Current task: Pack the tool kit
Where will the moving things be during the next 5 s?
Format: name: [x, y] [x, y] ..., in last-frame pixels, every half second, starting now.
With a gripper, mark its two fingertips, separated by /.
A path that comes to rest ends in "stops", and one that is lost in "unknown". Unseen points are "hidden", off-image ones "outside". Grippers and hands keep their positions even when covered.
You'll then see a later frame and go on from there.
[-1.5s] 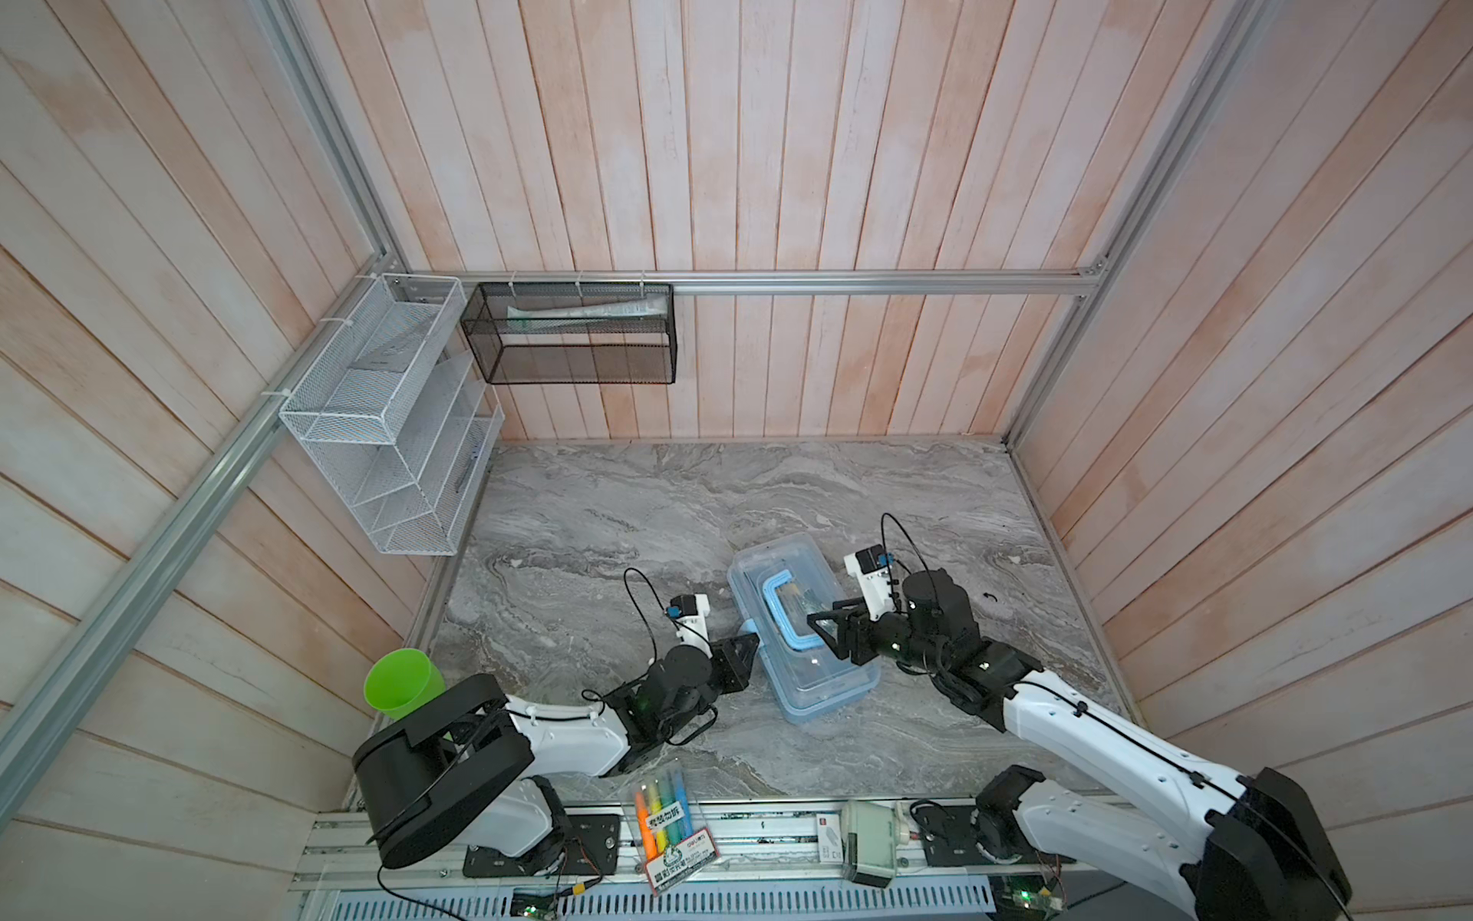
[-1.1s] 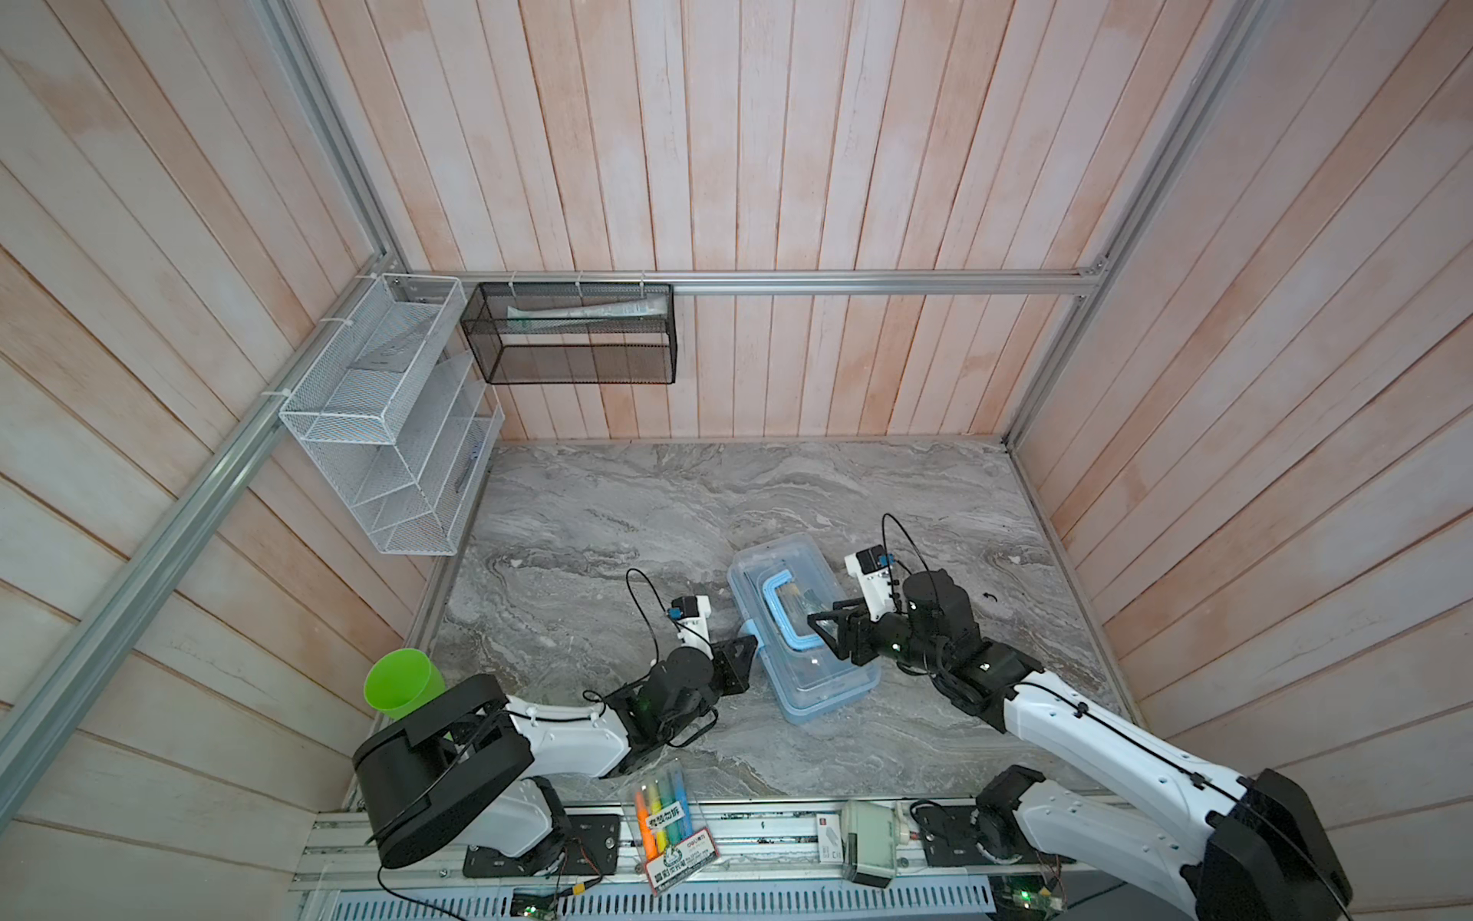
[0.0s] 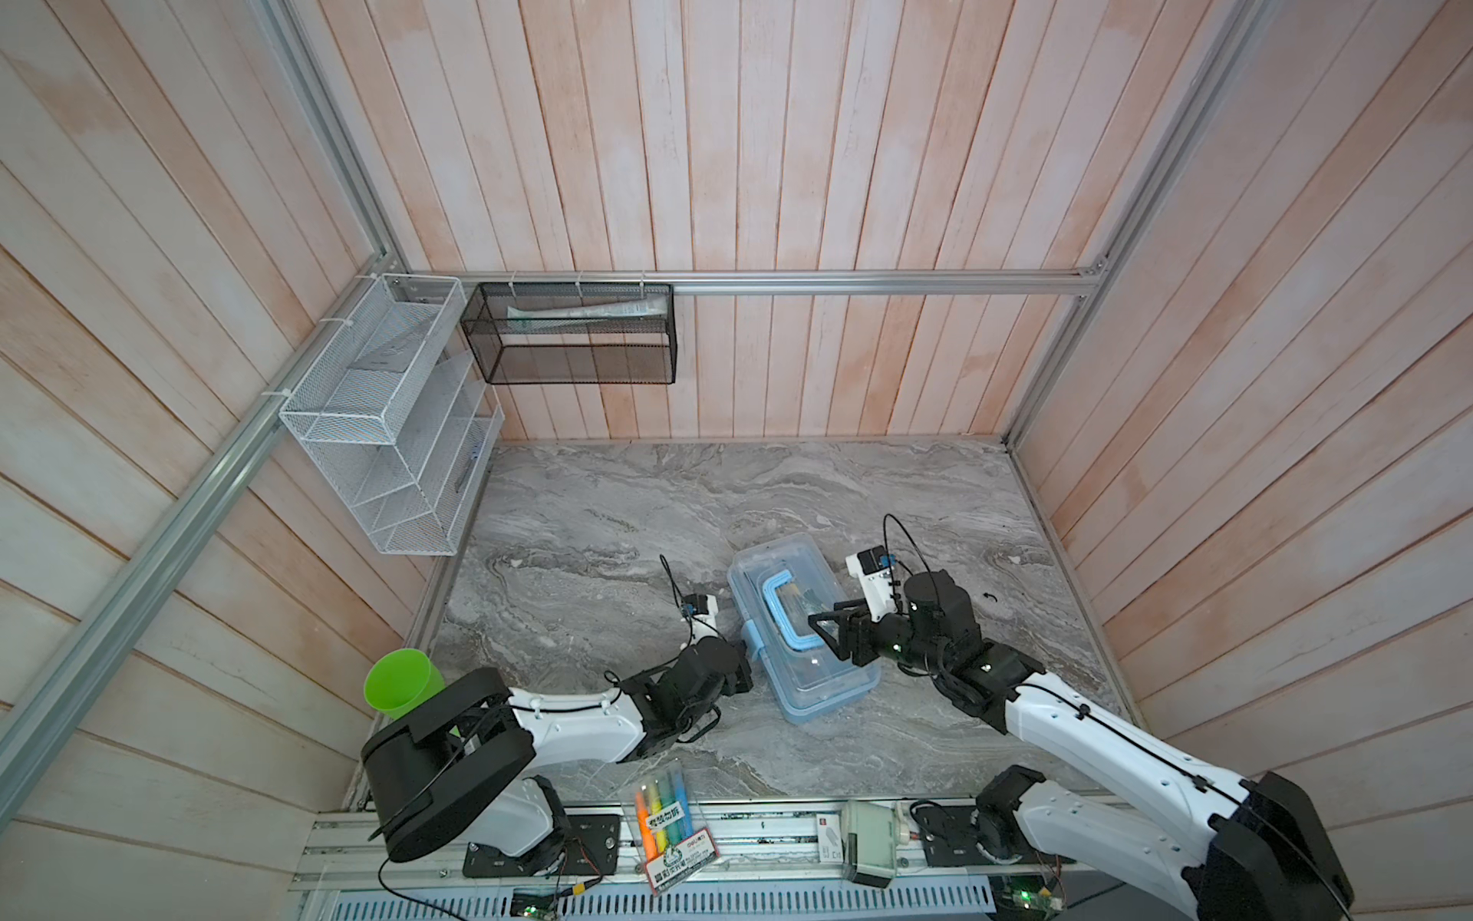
clear blue toolbox with blue handle: [803, 629] [811, 627] [821, 622] [827, 619] [829, 619] [832, 618] [830, 617] stops
left gripper: [746, 645]/[750, 654] [753, 643]/[758, 652] [763, 630]/[768, 639] [761, 625]/[764, 634] [755, 629]/[757, 638] [767, 630]/[770, 639] [773, 634]/[776, 643] [773, 638]/[776, 647] [765, 630]/[770, 639] [592, 558]/[644, 554] [524, 572]/[579, 567]
right gripper: [806, 617]/[813, 612] [802, 617]/[809, 612] [814, 613]/[820, 608] [840, 602]/[847, 596] [860, 592]/[867, 586] [849, 593]/[856, 588] [842, 593]/[848, 588] [835, 592]/[842, 587] [832, 597]/[839, 593] [932, 558]/[964, 564] [963, 579]/[1006, 573]

